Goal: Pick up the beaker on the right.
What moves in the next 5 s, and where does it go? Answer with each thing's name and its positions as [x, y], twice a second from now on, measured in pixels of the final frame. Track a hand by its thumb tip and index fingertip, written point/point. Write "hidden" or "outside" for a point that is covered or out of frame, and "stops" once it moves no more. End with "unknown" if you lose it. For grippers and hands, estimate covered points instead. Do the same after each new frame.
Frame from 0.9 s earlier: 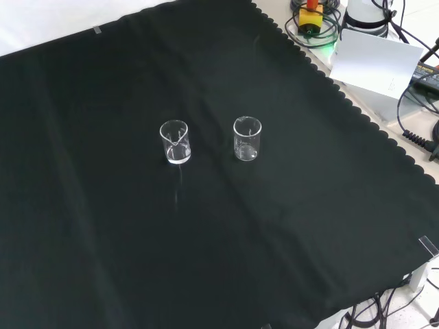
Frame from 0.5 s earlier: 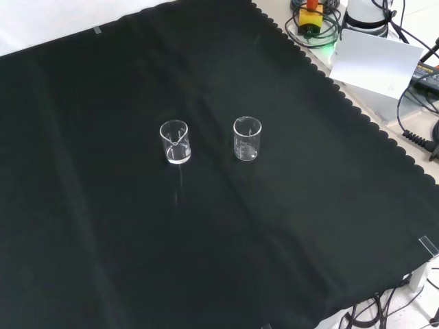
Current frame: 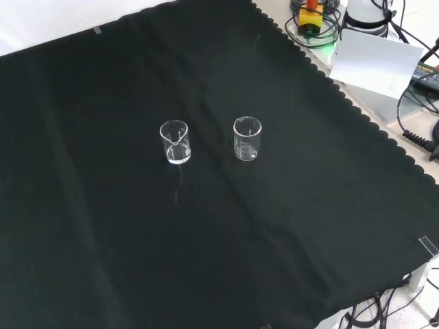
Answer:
five-fingered robot hand: outside outside outside outside [169, 27]/[130, 27] [163, 52]/[123, 53] [173, 84]/[127, 84] [184, 97]/[136, 98] [189, 105]/[141, 107] [193, 111]/[147, 116] [193, 117]/[149, 123]

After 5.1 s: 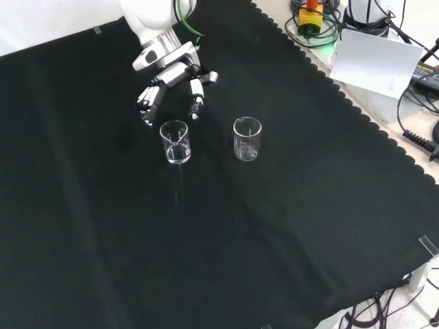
glass beaker with clear liquid: [176, 142] [176, 142] [176, 142] [176, 142] [176, 142] [176, 142] [176, 143] [176, 142] [175, 137] [174, 123] [172, 110]
five-fingered robot hand: [193, 118]/[150, 124] [193, 126]/[149, 132] [192, 131]/[148, 137] [195, 136]/[150, 143] [195, 138]/[150, 145] [195, 140]/[151, 147] [195, 142]/[151, 149] [194, 144]/[154, 151] [193, 140]/[156, 145] [193, 128]/[154, 130] [193, 116]/[153, 114]

